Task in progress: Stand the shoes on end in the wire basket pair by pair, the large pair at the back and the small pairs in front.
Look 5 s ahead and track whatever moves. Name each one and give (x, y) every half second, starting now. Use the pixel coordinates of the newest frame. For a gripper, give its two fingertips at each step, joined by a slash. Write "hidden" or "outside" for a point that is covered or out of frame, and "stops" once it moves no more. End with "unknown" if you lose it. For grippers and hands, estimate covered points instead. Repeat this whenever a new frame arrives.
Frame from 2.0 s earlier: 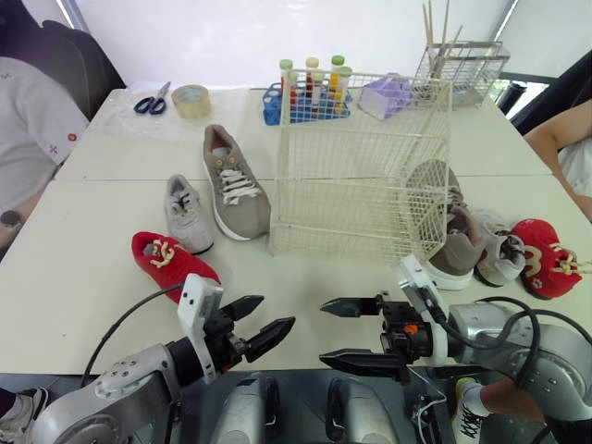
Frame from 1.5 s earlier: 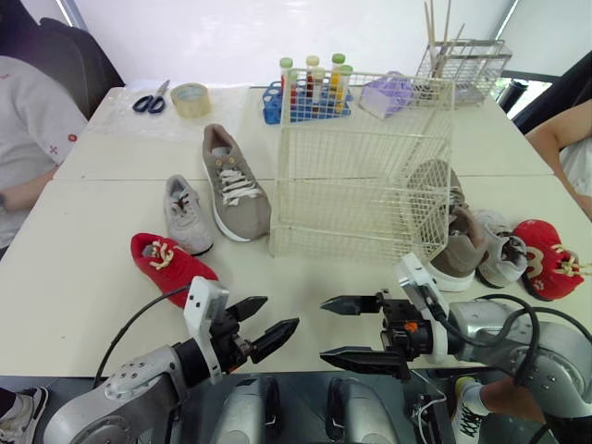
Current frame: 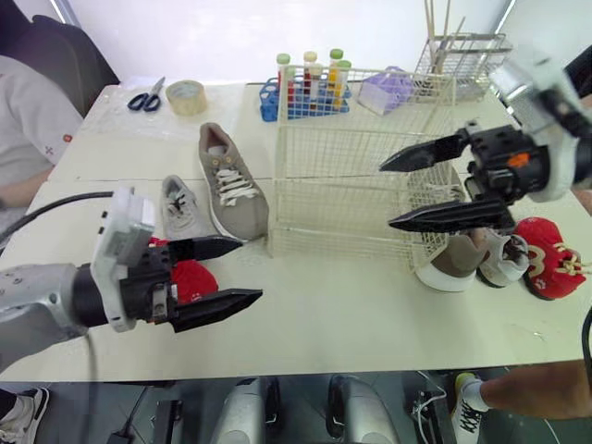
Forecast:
white wire basket: (360, 167) (355, 165) (351, 162) (334, 161) (335, 161) (352, 164) (339, 166) stops
large taupe sneaker: (448, 228) (446, 226) (443, 224) (433, 222) (434, 223) (449, 228) (440, 225) (441, 222) (442, 220) (456, 192) (492, 64)
small white shoe: (499, 248) (496, 247) (494, 245) (484, 241) (487, 242) (501, 251) (493, 245) stops
left gripper: (243, 243)/(264, 292) (264, 251)/(290, 299) (285, 258)/(317, 306) (290, 259)/(321, 307) (288, 258)/(317, 305) (284, 226)/(317, 247) (321, 272)/(355, 309) (315, 269)/(349, 305) (310, 266)/(343, 301) (307, 273)/(339, 306) (295, 272)/(326, 301)
right gripper: (378, 168)/(388, 223) (379, 197)/(383, 232) (379, 226)/(377, 241) (365, 228)/(362, 238) (348, 223)/(353, 257) (475, 71)/(438, 104) (518, 252)/(465, 253) (497, 245)/(452, 248) (476, 239)/(438, 243) (484, 210)/(472, 214) (532, 90)/(522, 93)

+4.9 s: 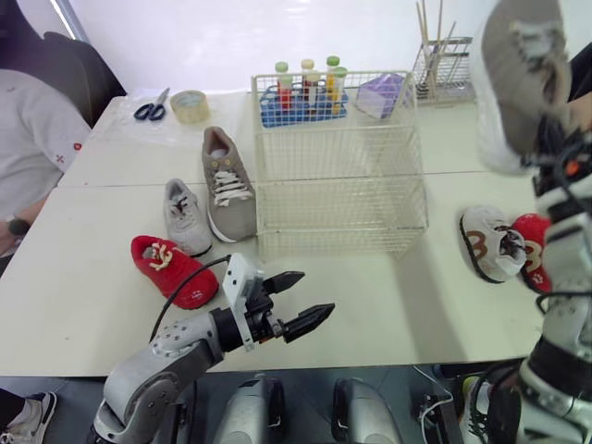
large taupe sneaker: (520, 79) (379, 5) (267, 44) (231, 100) (230, 120) (231, 74) (191, 24) (240, 25) (288, 37) (345, 16) (387, 29)
small white shoe: (186, 218) (179, 220) (178, 218) (173, 220) (176, 218) (180, 216) (180, 216) (182, 215) (182, 215) (179, 216) (177, 216)
left gripper: (305, 274)/(335, 304) (253, 265)/(289, 289) (132, 227)/(160, 248) (100, 148)/(114, 166) (124, 135)/(137, 123) (119, 115)/(128, 98) (109, 58)/(116, 33) (159, 58)/(165, 36) (193, 77)/(203, 59) (226, 145)/(251, 155) (229, 186)/(265, 216)
right gripper: (553, 113)/(543, 117) (449, 0)/(439, 0) (394, 18)/(387, 23) (371, 60)/(364, 68) (385, 74)/(375, 81) (461, 12)/(444, 13) (378, 30)/(386, 19) (340, 11)/(346, 5) (334, 1)/(337, 0) outside (427, 0)/(421, 0)

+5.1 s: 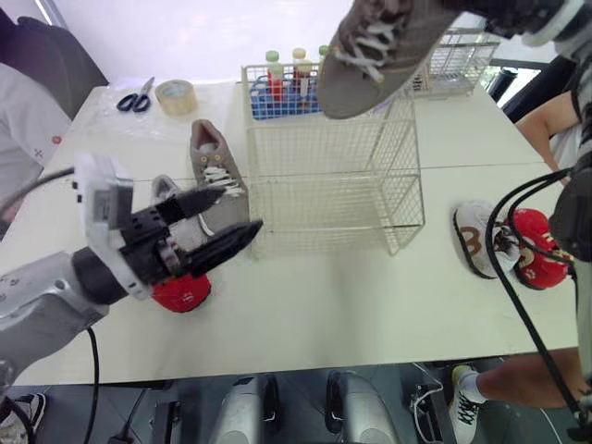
white wire basket: (332, 160) (332, 160) (332, 160) (332, 160) (332, 160) (334, 160) (339, 159) (339, 159) (339, 159) (346, 160) (352, 161)
large taupe sneaker: (393, 37) (390, 54) (387, 60) (377, 81) (376, 93) (372, 98) (377, 99) (377, 99) (377, 99) (384, 100) (391, 101)
large taupe sneaker: (220, 182) (220, 182) (222, 182) (222, 182) (222, 182) (223, 182) (226, 180) (226, 175) (225, 171) (263, 115) (302, 59)
small white shoe: (487, 240) (487, 240) (487, 240) (487, 240) (486, 239) (486, 239) (491, 242) (491, 242) (491, 242) (495, 245) (500, 249)
small white shoe: (177, 216) (177, 216) (177, 216) (177, 216) (177, 216) (178, 216) (181, 214) (181, 213) (180, 213) (185, 210) (190, 208)
left gripper: (226, 189)/(263, 221) (238, 205)/(279, 220) (240, 204)/(279, 220) (245, 200)/(283, 215) (227, 188)/(264, 197) (156, 141)/(189, 141) (172, 129)/(176, 132) (193, 138)/(194, 143) (214, 147)/(211, 154) (249, 86)/(249, 91) (284, 25)/(286, 29)
right gripper: (427, 0)/(421, 0) (408, 20)/(402, 27) (369, 71)/(364, 78) (435, 31)/(418, 58) (447, 38)/(430, 64) (511, 4)/(503, 21) (420, 35)/(428, 118) (380, 102)/(391, 180) (339, 168)/(353, 242) (365, 160)/(366, 228) (391, 151)/(380, 213)

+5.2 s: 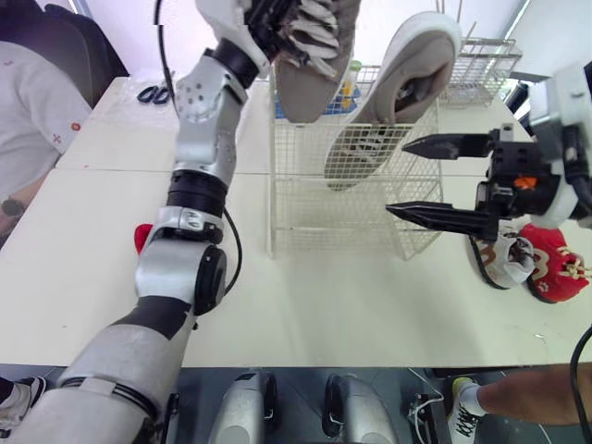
white wire basket: (354, 161) (352, 161) (353, 161) (351, 161) (348, 160) (351, 160) (355, 161) (346, 163) stops
large taupe sneaker: (394, 101) (390, 101) (392, 102) (387, 102) (381, 102) (386, 103) (392, 104) (380, 105) stops
large taupe sneaker: (317, 37) (329, 64) (332, 82) (329, 86) (325, 87) (328, 87) (333, 87) (320, 90) stops
small white shoe: (501, 250) (498, 248) (499, 249) (497, 247) (494, 246) (497, 248) (501, 251) (495, 246) (494, 239) (494, 232) (493, 226)
left gripper: (298, 0)/(302, 4) (302, 24)/(317, 32) (271, 70)/(301, 73) (210, 68)/(254, 69) (144, 51)/(201, 54) (211, 113)/(260, 129) (311, 194)/(348, 226) (350, 231)/(390, 273) (339, 232)/(378, 273) (329, 232)/(366, 273) (318, 232)/(353, 273)
right gripper: (401, 148)/(385, 207) (398, 149)/(381, 206) (373, 125)/(362, 184) (378, 71)/(376, 107) (391, 12)/(398, 18) outside outside (562, 225)/(508, 218) (549, 230)/(499, 228) (536, 235)/(490, 238) (523, 240)/(481, 248)

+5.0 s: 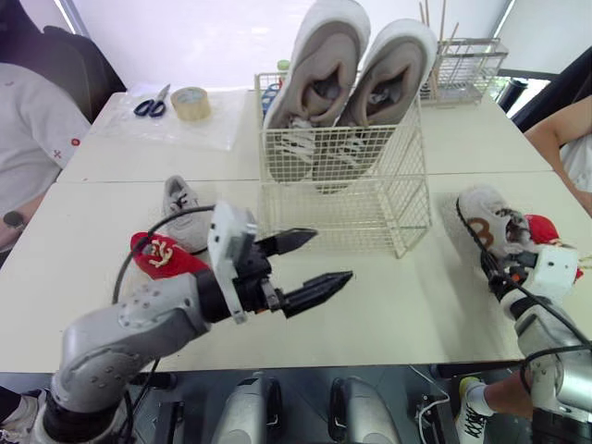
white wire basket: (342, 163) (335, 163) (326, 162) (334, 161) stops
large taupe sneaker: (376, 105) (369, 103) (359, 102) (364, 102) stops
large taupe sneaker: (315, 90) (307, 88) (296, 87) (304, 87) stops
small white shoe: (493, 226) (581, 92) hidden (246, 20) (224, 36) (203, 51) (208, 56) (231, 53) (260, 50) (322, 57) (405, 96)
small white shoe: (187, 216) (180, 218) (172, 220) (177, 217) stops
left gripper: (318, 232)/(353, 273) (258, 216)/(281, 256) (188, 165)/(216, 194) (167, 117)/(199, 136) (155, 101)/(180, 108) (144, 85)/(161, 79) (154, 80)/(167, 68) (181, 82)/(191, 70) (208, 94)/(218, 85) (237, 144)/(261, 150) (239, 181)/(272, 193)
right gripper: (523, 240)/(481, 248) (588, 134)/(555, 142) outside (314, 12)/(302, 75) (318, 20)/(305, 91) (321, 28)/(308, 107) (314, 25)/(304, 85) (299, 14)/(296, 38) (296, 4)/(298, 0) (352, 14)/(349, 16) (416, 78)/(411, 86)

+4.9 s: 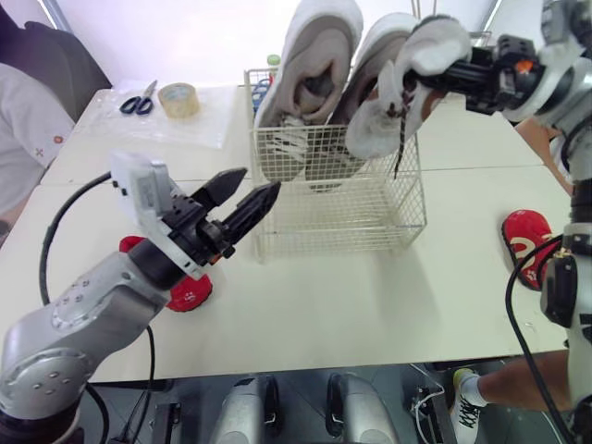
white wire basket: (335, 161) (335, 161) (336, 161) (338, 161) (340, 161) (342, 161) (343, 161) (344, 161) (348, 161) (348, 161) (353, 163)
large taupe sneaker: (369, 102) (370, 102) (372, 102) (374, 102) (377, 102) (379, 102) (381, 101) (382, 101) (386, 103) (388, 103) (394, 105)
large taupe sneaker: (308, 87) (308, 87) (310, 87) (312, 87) (315, 86) (318, 86) (319, 86) (321, 85) (325, 87) (327, 87) (336, 89)
small white shoe: (407, 91) (397, 122) (391, 140) (388, 147) (385, 155) (381, 163) (379, 167) (380, 168) (383, 169) (383, 169) (390, 172)
small white shoe: (178, 216) (178, 216) (178, 216) (180, 215) (181, 214) (182, 213) (170, 187) (164, 124) (237, 67) (301, 104) (310, 141)
left gripper: (247, 168)/(281, 182) (250, 216)/(280, 232) (250, 227)/(275, 245) (230, 219)/(248, 234) (209, 211)/(222, 222) (188, 203)/(195, 211) (160, 176)/(163, 182) (147, 116)/(152, 122) (207, 44)/(220, 55) (285, 91)/(295, 101) (298, 131)/(308, 140)
right gripper: (419, 70)/(413, 79) (406, 103)/(400, 110) (386, 129)/(385, 145) (362, 152)/(367, 182) (338, 176)/(350, 220) (314, 200)/(333, 258) (305, 205)/(324, 271) (322, 179)/(330, 241) (352, 141)/(348, 194) (397, 144)/(385, 197) (417, 210)/(401, 246)

